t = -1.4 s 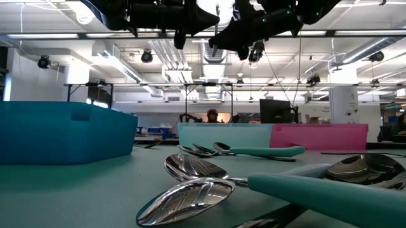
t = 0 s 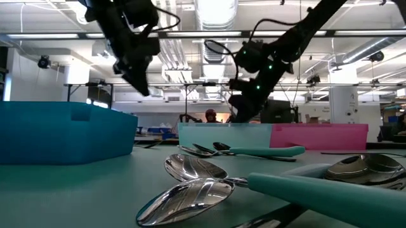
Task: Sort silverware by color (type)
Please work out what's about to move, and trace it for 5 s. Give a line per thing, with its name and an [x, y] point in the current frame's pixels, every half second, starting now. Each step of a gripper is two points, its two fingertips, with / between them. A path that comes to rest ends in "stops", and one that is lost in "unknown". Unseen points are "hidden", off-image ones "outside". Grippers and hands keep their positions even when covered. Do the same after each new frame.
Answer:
all-metal spoon: [141, 145] [141, 145] [141, 145] [140, 145] [140, 145] [132, 130] [115, 94] [105, 66] hidden hidden hidden
robot's left gripper: [143, 97]/[144, 96] [119, 114]/[120, 115] [114, 132]/[116, 134] [118, 145]/[120, 147] [117, 154]/[118, 155] [127, 133]/[127, 133] [141, 81]/[141, 81] [63, 81]/[63, 81] [48, 96]/[48, 92] [62, 90]/[61, 83] [65, 87]/[63, 81]
robot's right gripper: [237, 125]/[238, 125] [235, 112]/[241, 111] [237, 98]/[242, 98] [237, 99]/[243, 99] [241, 102]/[247, 102] [248, 107]/[253, 107] [244, 105]/[250, 105] [250, 114]/[251, 118] [256, 111]/[255, 116] [266, 130]/[264, 134] [266, 151]/[264, 154]

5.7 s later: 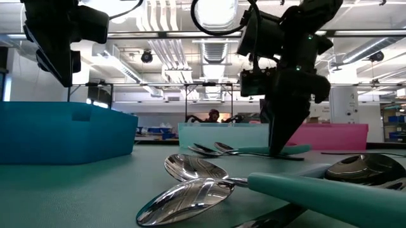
spoon with teal handle: [252, 150] [267, 138] [283, 126] [296, 117] hidden hidden hidden hidden hidden hidden hidden
all-metal spoon: [373, 154] [373, 154] [373, 154] [373, 154] [373, 154] [373, 154] [373, 154] [373, 154] [362, 147] [304, 111] [247, 74]
robot's left gripper: [67, 87]/[66, 80] [90, 80]/[90, 73] [110, 77]/[110, 71] [111, 77]/[111, 72] [108, 77]/[109, 71] [107, 77]/[109, 71] [108, 77]/[108, 71] [107, 77]/[108, 71] [109, 77]/[110, 70] [134, 70]/[134, 64] [186, 66]/[189, 64]
robot's right gripper: [273, 151]/[272, 152] [269, 100]/[269, 101] [295, 108]/[296, 108] [307, 116]/[310, 116] [318, 120]/[322, 120] [332, 123]/[332, 124] [376, 141]/[375, 140] [391, 157]/[390, 155] [387, 157]/[386, 157] [308, 130]/[308, 130] [235, 72]/[235, 72]

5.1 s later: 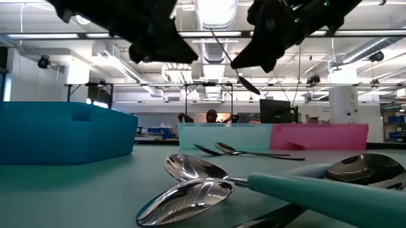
all-metal spoon: [236, 67] [230, 54] [228, 50] [223, 47] [162, 61] [52, 81] hidden hidden hidden hidden hidden
robot's left gripper: [193, 60]/[197, 57] [216, 29]/[221, 25] [220, 27]/[220, 27] [216, 25]/[216, 25] [161, 44]/[161, 44] [73, 75]/[73, 75] [58, 89]/[58, 89] [54, 91]/[54, 91] [66, 92]/[65, 91] [111, 85]/[109, 82] [137, 66]/[135, 60]
robot's right gripper: [231, 66]/[231, 66] [225, 49]/[225, 49] [224, 46]/[224, 46] [226, 48]/[226, 51] [253, 80]/[252, 86] [258, 114]/[258, 117] [259, 118]/[259, 121] [255, 116]/[257, 120] [251, 114]/[252, 117] [256, 124]/[254, 125] [257, 151]/[255, 149]

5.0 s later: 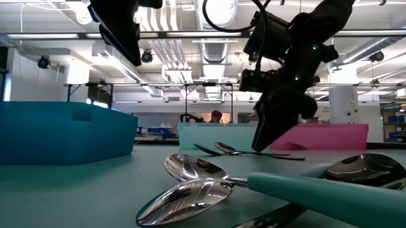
all-metal spoon: [237, 152] [236, 152] [236, 152] [239, 149] [242, 147] [243, 154] [243, 154] [243, 154] [234, 119] [220, 73] [206, 36]
robot's left gripper: [137, 66]/[135, 60] [141, 65]/[139, 60] [141, 66]/[139, 60] [150, 60]/[149, 54] [140, 60]/[137, 53] [143, 56]/[141, 48] [139, 54]/[135, 45] [141, 52]/[137, 44] [145, 65]/[142, 60] [174, 43]/[179, 41] [180, 21]/[189, 19]
robot's right gripper: [257, 151]/[255, 149] [251, 156]/[249, 153] [260, 170]/[257, 168] [263, 173]/[263, 173] [255, 132]/[255, 132] [255, 134]/[254, 134] [262, 163]/[257, 164] [261, 168]/[261, 168] [249, 125]/[248, 125] [224, 66]/[224, 66] [207, 37]/[207, 37]

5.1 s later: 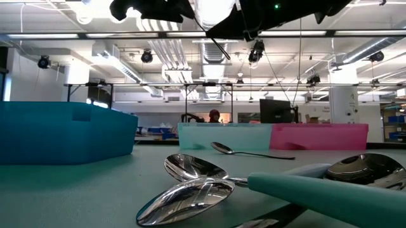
all-metal spoon: [203, 29] [202, 21] [205, 18] [195, 20] [141, 40] [86, 60] [53, 72] hidden hidden hidden hidden
all-metal spoon: [249, 153] [249, 153] [249, 153] [249, 153] [249, 153] [249, 153] [248, 153] [247, 153] [245, 147] [238, 111] [231, 49]
robot's left gripper: [182, 19]/[191, 16] [191, 14]/[200, 9] [201, 9]/[202, 9] outside [178, 14]/[178, 14] [83, 69]/[83, 69] [64, 81]/[64, 80] [66, 81]/[64, 80] [87, 80]/[87, 78] [146, 55]/[147, 53] [188, 40]/[191, 37]
robot's right gripper: [207, 36]/[207, 36] [204, 25]/[204, 26] [203, 21]/[203, 21] [203, 17]/[203, 18] [211, 39]/[213, 43] [236, 81]/[239, 84] [254, 130]/[257, 131] [241, 156]/[244, 155] [244, 166]/[244, 165] [231, 112]/[231, 112] [227, 47]/[227, 47]

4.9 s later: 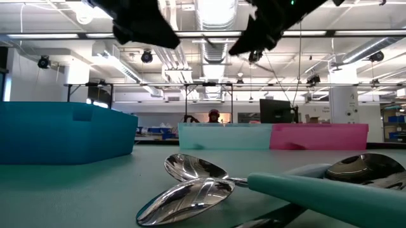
all-metal spoon: [235, 54] [218, 26] [208, 23] [211, 25] [141, 46] [71, 67] hidden hidden hidden hidden hidden
robot's left gripper: [177, 47]/[180, 44] [197, 38]/[202, 34] [216, 29]/[221, 26] [217, 25]/[218, 25] [187, 33]/[187, 33] [63, 84]/[63, 84] [55, 99]/[53, 98] [78, 89]/[75, 87] [119, 62]/[115, 60] [131, 54]/[126, 52] [129, 53]/[123, 50]
robot's right gripper: [229, 55]/[229, 55] [209, 22]/[209, 23] [197, 18]/[197, 19] [199, 13]/[199, 13] [234, 34]/[234, 41] [336, 98]/[333, 103] outside/[400, 100] [376, 96]/[371, 102] outside/[401, 96] outside outside

